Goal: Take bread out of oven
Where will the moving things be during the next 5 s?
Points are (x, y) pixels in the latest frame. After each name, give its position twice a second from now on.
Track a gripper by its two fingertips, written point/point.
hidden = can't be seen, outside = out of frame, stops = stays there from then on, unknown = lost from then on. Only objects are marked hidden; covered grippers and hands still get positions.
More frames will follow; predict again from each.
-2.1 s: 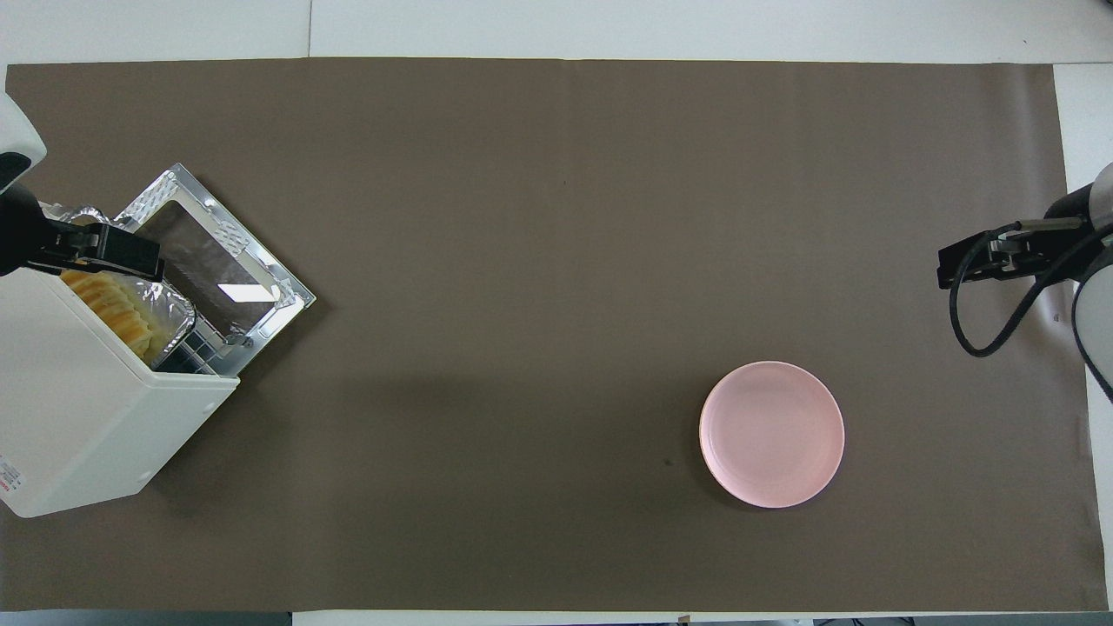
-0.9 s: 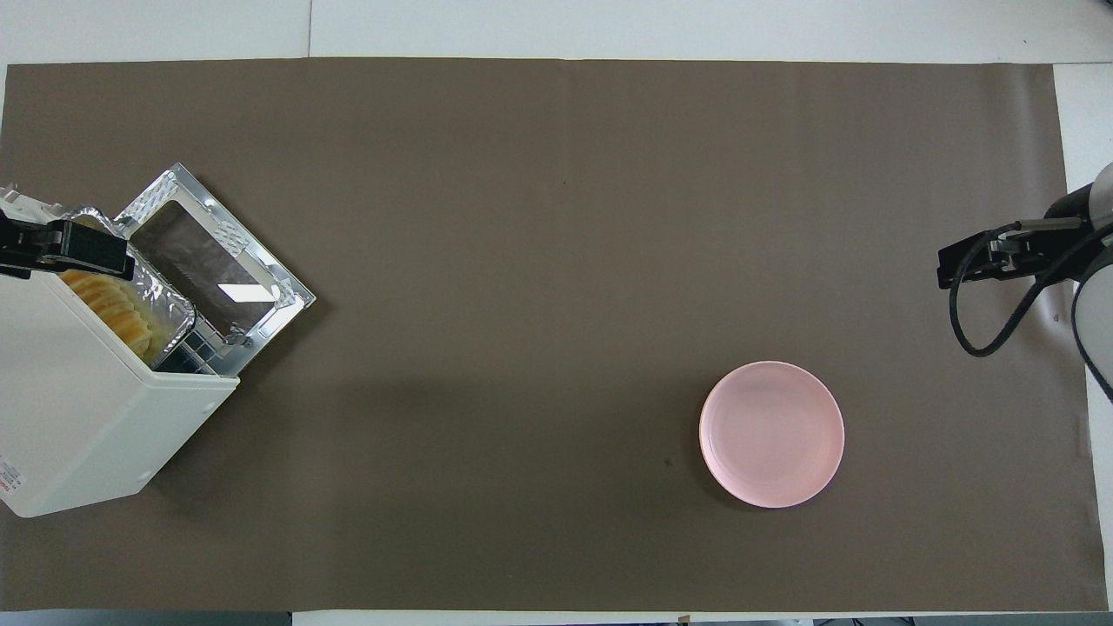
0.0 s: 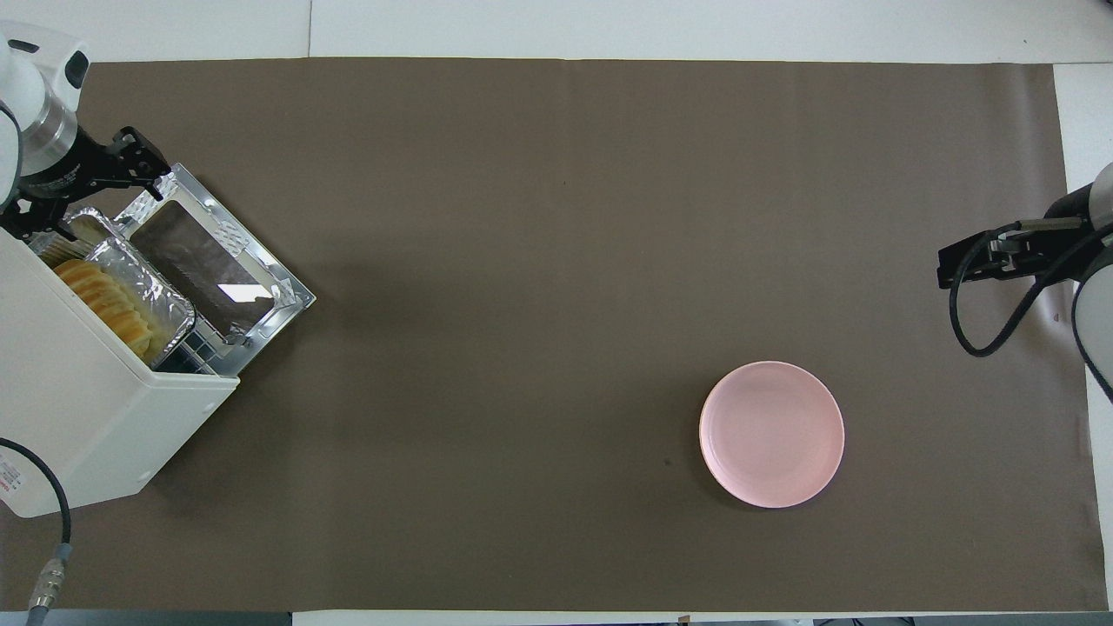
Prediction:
aluminium foil tray: (115, 292) (115, 292) (115, 292) (116, 292) (130, 283) (181, 257) (308, 237) (423, 253) (507, 261) (533, 274) (541, 286)
ridged yellow bread: (103, 304) (103, 304) (103, 304) (103, 304) (118, 294) (168, 262) (296, 240) (412, 251) (497, 256) (524, 269) (529, 281)
robot's left gripper: (148, 192)/(68, 229) (165, 193)/(105, 241) (178, 227)/(121, 274) (182, 251)/(145, 281) (161, 271)/(160, 272) (225, 215)/(224, 216) (359, 217)/(358, 217) (474, 256)/(472, 256) (562, 271)/(561, 271) (582, 285)/(581, 285) (590, 298)/(575, 297)

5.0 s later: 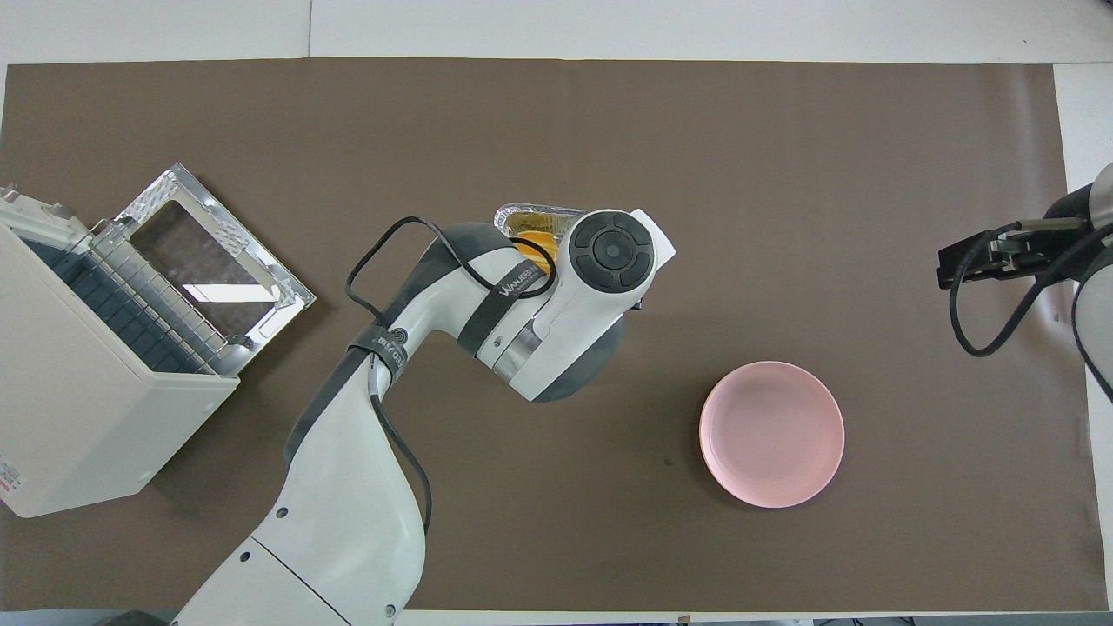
aluminium foil tray: (541, 287) (541, 289) (541, 289) (541, 289) (541, 289) (541, 289) (547, 290) (615, 241) (739, 229) (765, 251) (767, 254)
ridged yellow bread: (529, 282) (529, 283) (529, 283) (529, 283) (529, 283) (529, 283) (532, 285) (601, 237) (717, 229) (741, 251) (741, 252)
robot's left gripper: (590, 297)/(573, 295) (563, 226)/(491, 235) (313, 183)/(229, 214) (128, 238)/(32, 261) (114, 319)/(13, 331) (125, 313)/(27, 320) (123, 310)/(24, 317) (107, 310)/(6, 317) (122, 285)/(26, 290) (127, 285)/(32, 290) (116, 285)/(19, 291)
robot's right gripper: (1037, 276)/(945, 278) (1037, 279)/(945, 281) (930, 272)/(843, 283) (694, 287)/(622, 289) (626, 313)/(561, 303) (620, 316)/(565, 306) (600, 319)/(588, 317) (665, 272)/(664, 272) (785, 262)/(784, 262) (807, 276)/(801, 276) (842, 249)/(787, 252)

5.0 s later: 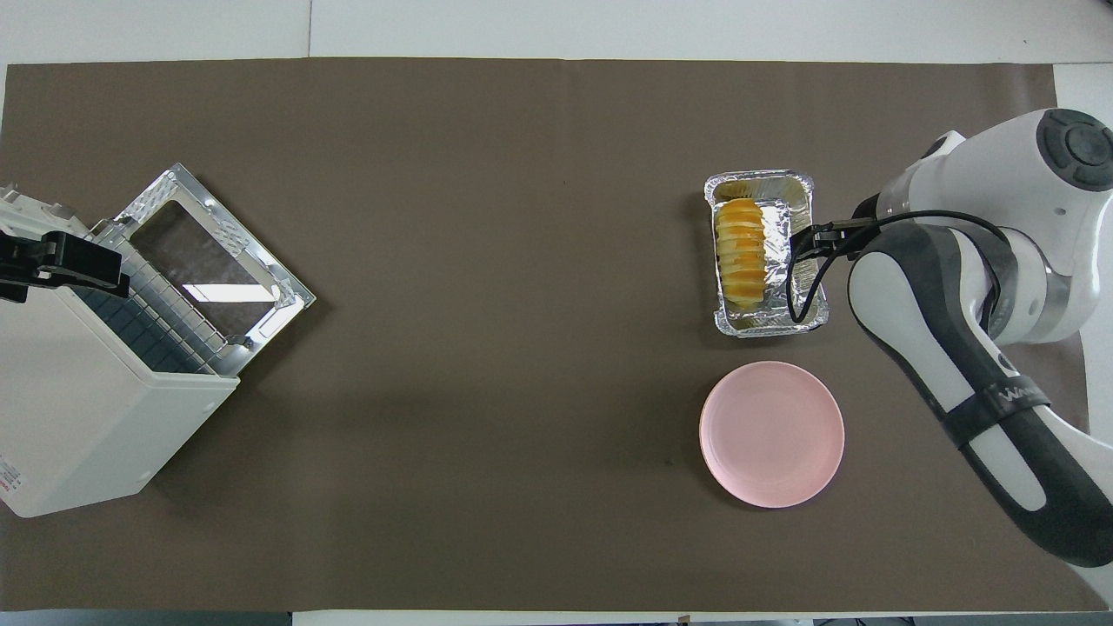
ridged yellow bread: (741, 252) (741, 252) (741, 252) (741, 252) (746, 251) (767, 248) (787, 321) (781, 414) (773, 431) stops
robot's right gripper: (844, 251)/(793, 254) (798, 256)/(737, 258) (785, 267)/(727, 267) (770, 275)/(725, 276) (753, 276)/(745, 276) (780, 269)/(775, 269) (803, 353)/(798, 353) (793, 444)/(788, 444) (782, 453)/(778, 453) (810, 439)/(763, 440) (905, 357)/(823, 350)

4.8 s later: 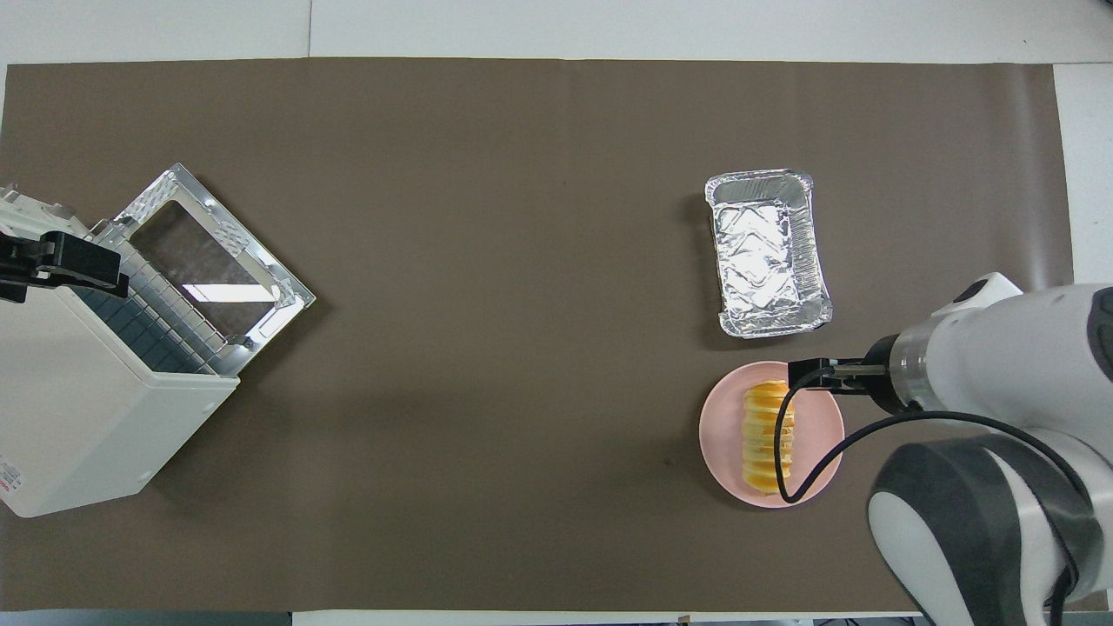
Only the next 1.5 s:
robot's right gripper: (877, 383)/(799, 378) (974, 291)/(883, 287) (989, 281)/(899, 278) (999, 289)/(909, 284)

